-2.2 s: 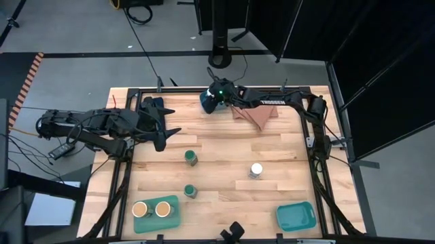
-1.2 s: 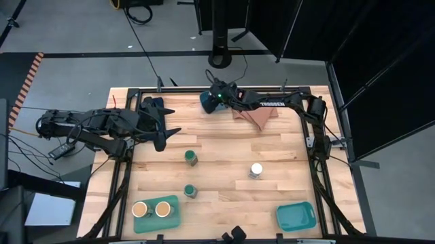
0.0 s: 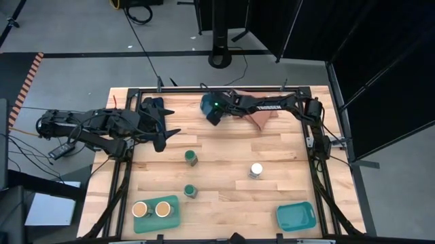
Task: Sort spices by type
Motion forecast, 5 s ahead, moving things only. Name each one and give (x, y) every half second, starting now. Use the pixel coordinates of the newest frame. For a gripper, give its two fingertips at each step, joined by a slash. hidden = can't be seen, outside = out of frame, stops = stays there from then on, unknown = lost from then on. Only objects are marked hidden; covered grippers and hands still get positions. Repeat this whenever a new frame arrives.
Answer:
robot's right gripper: (213, 109)/(218, 103) (203, 109)/(208, 104) (203, 100)/(209, 95) (203, 105)/(209, 101) (201, 108)/(208, 102) (201, 108)/(208, 102) (205, 93)/(211, 87) (211, 109)/(211, 109) (209, 118)/(209, 118) (211, 122)/(211, 122) (219, 117)/(219, 117)

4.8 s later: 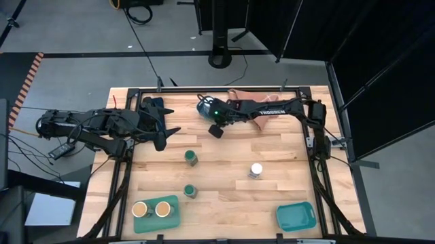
robot's left gripper: (174, 111)/(181, 128) (174, 111)/(181, 128) (174, 111)/(181, 128) (175, 111)/(180, 128) (175, 111)/(180, 128) (175, 111)/(180, 128) (175, 111)/(180, 128) (174, 111)/(180, 128) (174, 111)/(180, 128) (174, 111)/(180, 128) (175, 121)/(178, 138)
robot's right gripper: (216, 120)/(216, 120) (221, 112)/(221, 112) (226, 105)/(226, 105) (227, 104)/(227, 104) (230, 98)/(230, 98) (220, 102)/(220, 102) (221, 114)/(221, 114) (227, 108)/(227, 108) (229, 102)/(229, 101) (226, 95)/(226, 94) (227, 98)/(227, 93)

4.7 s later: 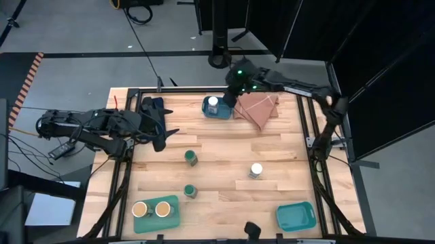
robot's left gripper: (173, 112)/(179, 129) (176, 127)/(178, 144) (187, 137)/(186, 154) (191, 144)/(189, 161) (187, 146)/(187, 162) (187, 148)/(188, 162) (186, 148)/(187, 162) (191, 150)/(191, 165) (195, 153)/(196, 167) (196, 154)/(197, 164) (199, 153)/(201, 162)
robot's right gripper: (223, 93)/(223, 92) (234, 101)/(235, 91) (248, 116)/(251, 101) (245, 121)/(249, 107) (246, 121)/(249, 107) (245, 120)/(250, 108) (245, 118)/(250, 106) (244, 117)/(249, 105) (244, 117)/(249, 105) (244, 116)/(249, 105) (231, 125)/(236, 112)

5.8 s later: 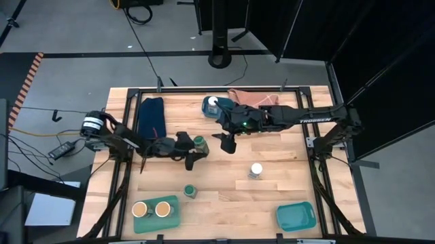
green-lidded spice jar: (201, 145) (213, 142) (214, 140) (215, 139) stops
robot's left gripper: (205, 146)/(207, 154) (212, 140)/(214, 150) (215, 135)/(217, 145) stops
robot's right gripper: (213, 136)/(216, 123) (218, 141)/(221, 128) (222, 143)/(224, 129) (217, 141)/(219, 128) (216, 142)/(218, 128) (216, 140)/(218, 126) (216, 140)/(218, 126) (216, 140)/(218, 128) (216, 141)/(218, 126) (215, 142)/(217, 128) (215, 142)/(216, 129)

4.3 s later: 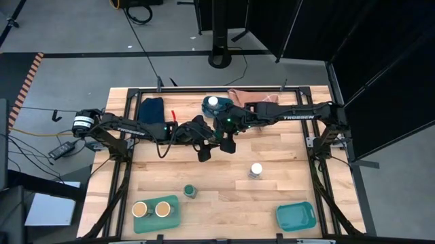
green-lidded spice jar: (216, 137) (216, 137) (216, 137) (217, 137) (217, 137) (240, 137) (264, 138) (282, 166) (296, 191) (307, 204) (305, 205)
robot's left gripper: (217, 133)/(219, 144) (217, 133)/(219, 144) (216, 134)/(218, 144) (216, 133)/(219, 146) (214, 134)/(216, 149) (210, 129)/(213, 144) (192, 111)/(197, 126) (185, 107)/(191, 122) stops
robot's right gripper: (215, 142)/(217, 128) (215, 142)/(217, 129) (217, 140)/(218, 131) (217, 140)/(218, 131) (219, 139)/(220, 129) (238, 131)/(239, 122) (265, 138)/(268, 129) (282, 170)/(286, 161) (300, 196)/(308, 190) (307, 206)/(316, 201) (306, 203)/(315, 198)

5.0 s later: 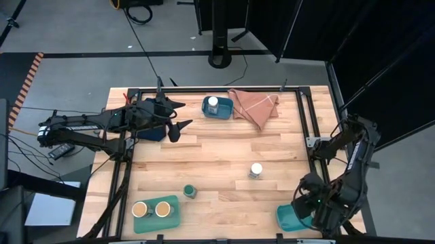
robot's left gripper: (186, 105)/(192, 120) (185, 102)/(192, 117) (182, 98)/(190, 113) (179, 95)/(189, 109) (183, 97)/(193, 111) (185, 99)/(195, 111) stops
robot's right gripper: (306, 203)/(315, 198) (311, 209)/(315, 200) (310, 211)/(310, 199) (309, 217)/(306, 205) (314, 218)/(311, 206) (313, 221)/(309, 210) (315, 222)/(310, 209) (316, 223)/(312, 206) (314, 225)/(311, 206) (307, 224)/(305, 205) (294, 209)/(293, 191)

